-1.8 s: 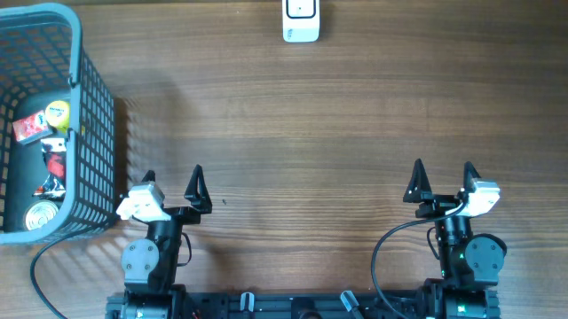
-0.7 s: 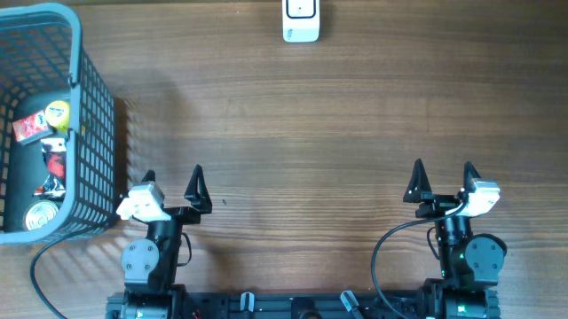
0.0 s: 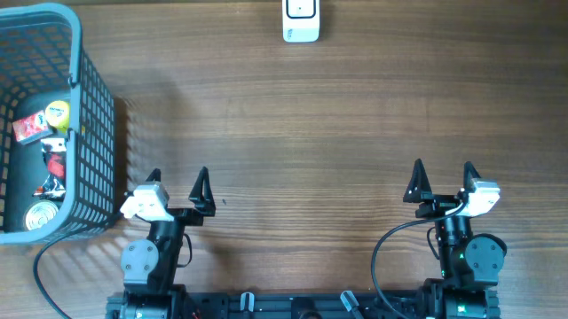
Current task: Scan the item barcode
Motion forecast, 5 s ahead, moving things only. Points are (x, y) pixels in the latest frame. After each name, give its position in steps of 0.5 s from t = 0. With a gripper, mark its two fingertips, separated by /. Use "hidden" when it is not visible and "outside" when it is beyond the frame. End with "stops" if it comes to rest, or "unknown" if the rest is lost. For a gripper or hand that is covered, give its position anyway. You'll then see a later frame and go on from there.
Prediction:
robot's left gripper: (159, 170)/(202, 168) (142, 138)/(194, 144) (109, 78)/(167, 68) outside/(29, 41) outside/(12, 39) (9, 104)/(33, 60) (26, 113)/(41, 69) (48, 129)/(60, 88) (60, 142)/(69, 101) (68, 141)/(72, 108) (67, 135)/(70, 114)

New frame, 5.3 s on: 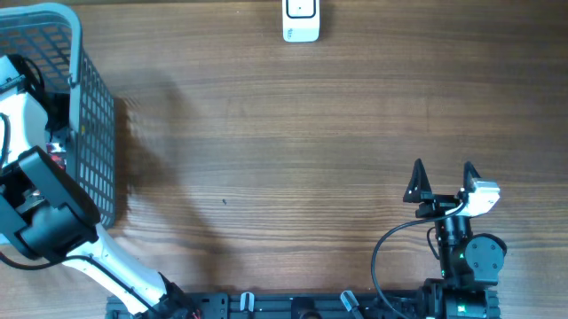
yellow candy bottle: (61, 116) (59, 113) (81, 85) (104, 57) (127, 28) (172, 48) (218, 68) (240, 82) (238, 94) (237, 93) (231, 97)
robot's left gripper: (68, 135)/(70, 114) (57, 125)/(59, 103) (22, 103)/(22, 75) outside (107, 22)/outside (189, 47)/(204, 24) (210, 63)/(225, 45) (219, 76)/(235, 58) (219, 89)/(235, 73) (217, 87)/(233, 72) (210, 94)/(227, 78)

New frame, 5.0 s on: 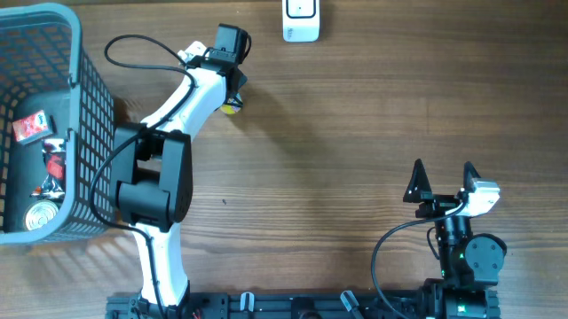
robot's left gripper: (210, 94)/(227, 78) (228, 101)/(248, 85) (238, 116)/(263, 96) (237, 109)/(278, 89) (47, 78)/(90, 26) outside/(6, 76) (22, 148)/(39, 107) (26, 151)/(39, 113) (30, 147)/(40, 114) (33, 138)/(37, 127) (37, 140)/(38, 134)

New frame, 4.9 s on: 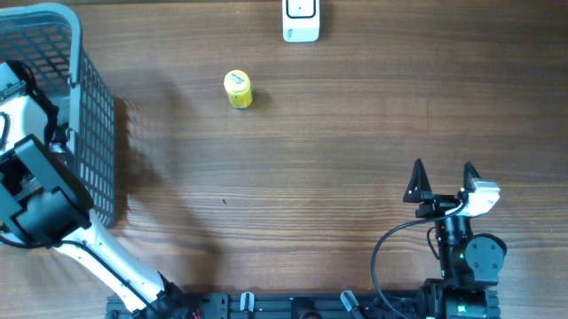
small red and white box: hidden hidden hidden hidden (242, 62) (307, 113) (319, 98) stops
robot's left gripper: (36, 138)/(37, 133) outside outside (93, 28)/(100, 18) (264, 70)/(278, 67) (291, 106)/(303, 106) (269, 83)/(301, 80) (9, 69)/(51, 13) outside/(8, 98) (21, 155)/(48, 121) outside/(37, 101)

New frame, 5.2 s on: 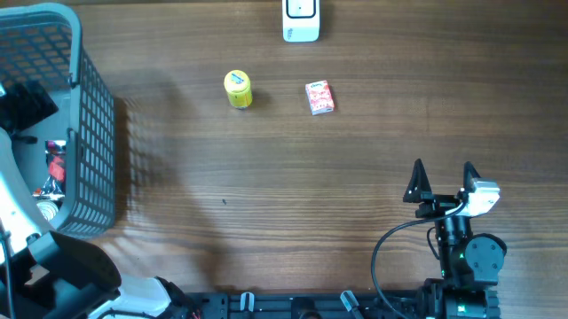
robot's left gripper: outside/(44, 102) (25, 152)/(69, 132) outside/(43, 119) outside outside outside outside outside/(11, 108) outside/(45, 142) (22, 172)/(66, 157) (30, 165)/(74, 161)

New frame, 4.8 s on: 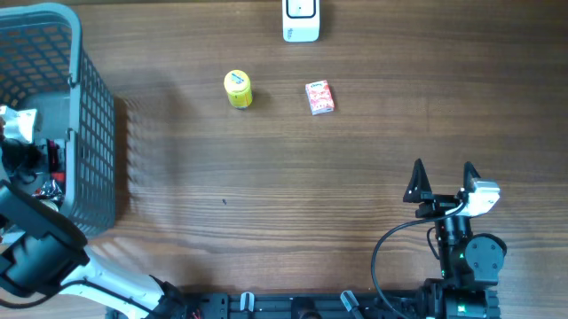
black and red snack packet: (54, 168) (54, 168) (57, 159) (58, 158) (58, 159) (57, 159) (57, 154) (56, 149) (50, 137) (23, 101) (7, 64)
robot's left gripper: (27, 168)/(72, 162) (42, 170)/(84, 169) (57, 167)/(75, 167) (59, 163)/(61, 163) (54, 164)/(70, 165) (52, 159)/(88, 158) (64, 156)/(76, 156) (64, 156)/(76, 156) (58, 141)/(69, 141) (20, 102)/(36, 103) outside

